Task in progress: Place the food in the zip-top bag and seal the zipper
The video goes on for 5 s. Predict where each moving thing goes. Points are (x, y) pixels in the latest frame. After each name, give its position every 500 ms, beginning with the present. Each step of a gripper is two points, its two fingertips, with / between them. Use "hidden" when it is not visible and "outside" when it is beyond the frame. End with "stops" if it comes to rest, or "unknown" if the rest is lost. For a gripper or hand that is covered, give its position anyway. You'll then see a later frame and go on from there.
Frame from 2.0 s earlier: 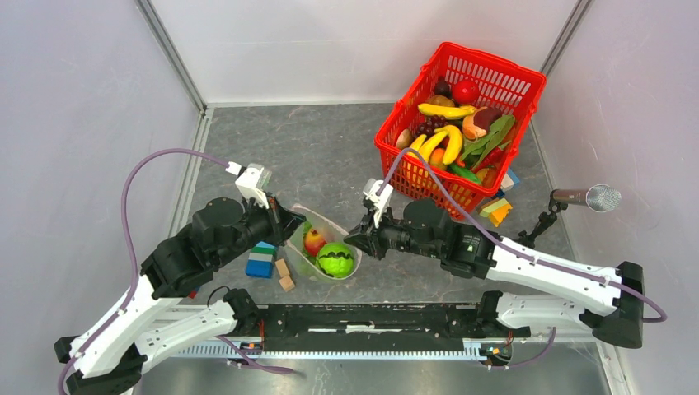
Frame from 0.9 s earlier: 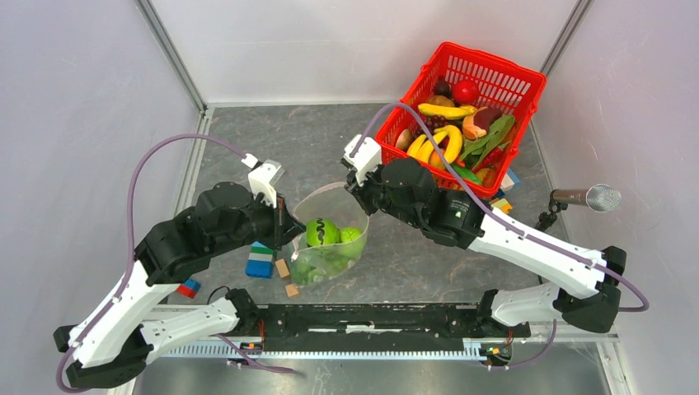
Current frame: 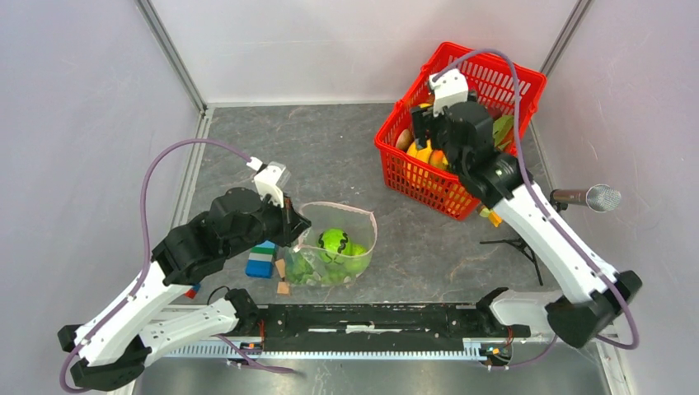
single yellow banana: (447, 110) (447, 110) hidden (439, 110) (436, 107) (432, 102) (428, 97) (385, 165) (340, 214) (326, 211) (318, 219)
robot's right gripper: (421, 123)/(454, 113) (460, 138)/(490, 135) (430, 115)/(458, 107) (419, 110)/(440, 93) (426, 112)/(443, 98) (430, 101)/(433, 98) (423, 91)/(428, 86) (379, 166)/(381, 157) (327, 229)/(325, 221) (318, 201)/(321, 197) (310, 216)/(316, 210)

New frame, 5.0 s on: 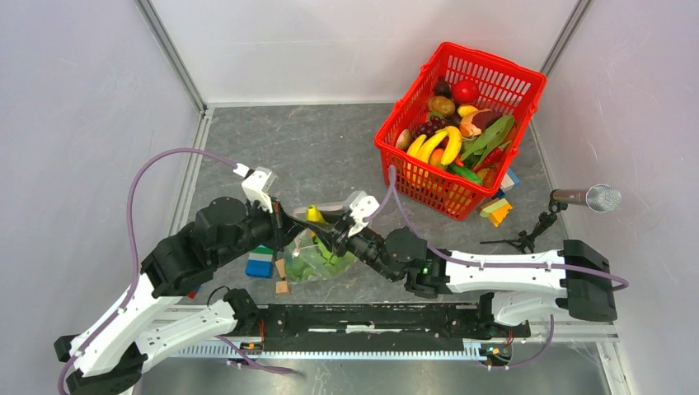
clear zip-top bag: (321, 245) (319, 244) (320, 245) (321, 246) (322, 240) (324, 232) (324, 231) (319, 227) stops
single yellow banana: (317, 220) (325, 229) (323, 229) (320, 229) (321, 219) (323, 209) (323, 207) (315, 211) (315, 209) (319, 209) (323, 210)
striped green toy watermelon: (325, 250) (321, 251) (318, 253) (314, 256) (313, 248) (312, 242) (311, 242) (307, 242) stops
light green round fruit: (345, 254) (342, 254) (344, 254) (347, 253) (345, 246) (342, 245) stops
robot's left gripper: (305, 223)/(305, 223) (300, 222)/(300, 222) (301, 222)/(301, 222) (300, 219)/(301, 219) (286, 218)/(305, 225) (284, 223)/(307, 237) (291, 220)/(306, 232) (291, 223)/(293, 225) (288, 223)/(290, 224) (291, 225)/(293, 226) (294, 226)/(296, 227)
robot's right gripper: (309, 217)/(316, 211) (309, 231)/(321, 212) (302, 227)/(304, 223) (301, 234)/(306, 217) (307, 225)/(314, 210) (305, 206)/(314, 192) (303, 210)/(312, 195) (302, 211)/(310, 193) (363, 141)/(391, 122) (440, 105)/(474, 101) (456, 84)/(485, 88)

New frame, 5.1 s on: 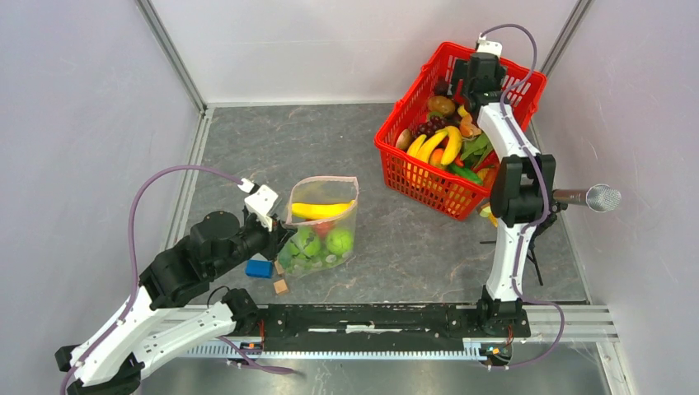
red tomato: hidden hidden hidden (436, 97) (388, 132) (347, 183) (335, 203) (335, 216) (333, 228) stops
robot's right gripper: (459, 85)/(487, 90) (457, 86)/(482, 91) (457, 88)/(478, 92) (429, 90)/(452, 90) (385, 137)/(404, 124) (336, 203)/(346, 181) (330, 213)/(338, 188) (333, 223)/(340, 193) (338, 221)/(346, 190) (364, 204)/(387, 177) (367, 234)/(383, 204)

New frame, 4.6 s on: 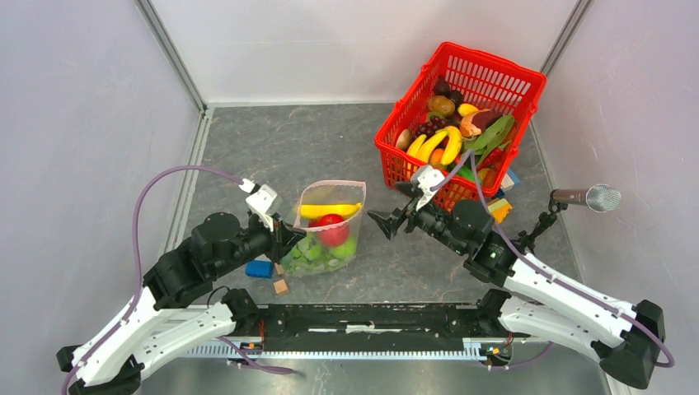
clear zip-top bag: (324, 228) (327, 231) (325, 262) (328, 277) (334, 279) (339, 278) (336, 281) (333, 283) (336, 281) (341, 276) (340, 274)
single yellow banana: (330, 212) (333, 213) (335, 238) (344, 251) (353, 251) (355, 250) (351, 250) (346, 251) (350, 251) (357, 251) (360, 253)
red tomato: (332, 229) (333, 232) (336, 259) (342, 270) (350, 269) (354, 267) (350, 266) (347, 264) (348, 267) stops
striped green toy watermelon: (311, 248) (311, 251) (311, 280) (313, 291) (319, 287) (324, 283) (321, 281) (319, 280) (318, 278) (317, 277) (321, 273)
light green round fruit: (343, 247) (344, 248) (348, 276) (352, 290) (358, 292) (362, 289) (360, 286) (358, 283) (356, 287) stops
green toy lettuce: (301, 261) (303, 262) (302, 295) (303, 310) (309, 310) (313, 305) (313, 305) (313, 305) (311, 300) (307, 292) (311, 289)
robot's left gripper: (303, 230)/(305, 232) (307, 236)/(308, 238) (310, 259)/(311, 261) (316, 270)/(316, 272) (326, 264)/(327, 266) (328, 265)/(328, 267) (327, 262)/(327, 264) (319, 261)/(319, 263) (317, 255)/(318, 258) (322, 259)/(323, 262) (320, 236)/(323, 267)
robot's right gripper: (368, 210)/(391, 185) (363, 239)/(377, 207) (365, 237)/(370, 201) (369, 254)/(362, 215) (362, 267)/(350, 227) (355, 264)/(343, 222) (340, 276)/(325, 236) (330, 252)/(329, 247) (330, 252)/(329, 243) (333, 269)/(324, 232) (334, 252)/(334, 252)

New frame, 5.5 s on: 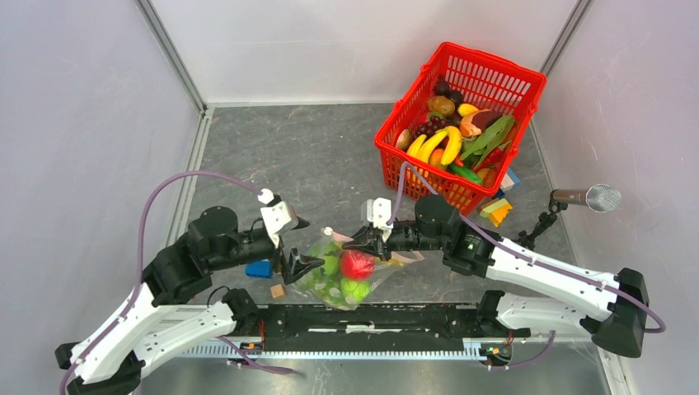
clear zip-top bag: (347, 270) (344, 275) (345, 274) (345, 274) (345, 275) (344, 275) (344, 275) (343, 276) (340, 274) (336, 271) (332, 265)
single yellow banana: (369, 253) (368, 252) (370, 251) (371, 251) (370, 252) (370, 252) (370, 252) (366, 253) (357, 249) (352, 247) (349, 245)
light green round fruit: (355, 287) (355, 291) (355, 291) (355, 291) (354, 290) (354, 290) (354, 290) (352, 290) (349, 289) (345, 287) (340, 284)
robot's left gripper: (310, 225)/(324, 259) (331, 241)/(334, 256) (334, 251)/(334, 251) (334, 248)/(334, 248) (334, 247)/(334, 247) (334, 246)/(334, 246) (333, 246)/(333, 246) (330, 244)/(330, 244) (324, 241)/(324, 241) (317, 236)/(317, 236) (310, 231)/(310, 231)
robot's right gripper: (342, 245)/(342, 245) (341, 253)/(341, 253) (341, 255)/(341, 251) (331, 250)/(329, 227) (326, 244)/(325, 237) (326, 246)/(325, 238) (326, 243)/(326, 241) (332, 240)/(331, 239) (344, 243)/(344, 242) (359, 246)/(359, 245) (374, 248)/(375, 247)

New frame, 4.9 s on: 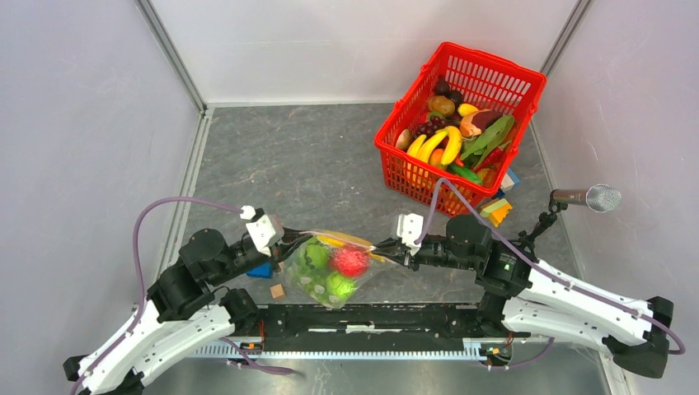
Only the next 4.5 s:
clear zip-top bag: (332, 266) (331, 261) (332, 257) (331, 254) (329, 257) (330, 257) (330, 214) (326, 199) (326, 230) (326, 261)
single yellow banana: (349, 245) (346, 241) (344, 238) (341, 233) (343, 238) (344, 239) (336, 193) (327, 186) (322, 233) (317, 279)
red tomato: (351, 261) (345, 256) (342, 253) (344, 247) (347, 254) (347, 254) (347, 204) (342, 194) (338, 237) (335, 279)
striped green toy watermelon: (316, 254) (312, 249) (310, 245) (307, 244) (310, 246) (311, 247) (316, 207) (313, 195) (308, 233) (303, 271)
red-yellow peach: (339, 260) hidden hidden (330, 245) (332, 249) (333, 250) hidden hidden hidden (320, 251)
light green round fruit: (341, 285) (336, 280) (334, 276) (335, 272) (334, 275) (333, 275) (346, 226) (347, 208) (344, 233) (341, 258)
green toy lettuce: (307, 276) (305, 271) (303, 267) (301, 265) (303, 267) (303, 267) (320, 229) (323, 203) (319, 214) (315, 225)
robot's left gripper: (311, 231)/(311, 231) (304, 226)/(304, 226) (300, 223)/(300, 223) (301, 223)/(301, 223) (311, 229)/(311, 229) (312, 229)/(312, 229) (272, 200)/(300, 226) (228, 198)/(262, 212) (251, 195)/(284, 210) (264, 194)/(296, 209)
robot's right gripper: (372, 248)/(373, 246) (386, 250)/(387, 248) (397, 252)/(397, 250) (393, 264)/(404, 236) (349, 250)/(355, 219) (344, 242)/(344, 242) (333, 188)/(333, 188) (338, 207)/(338, 207) (338, 247)/(338, 240) (357, 257)/(363, 225)

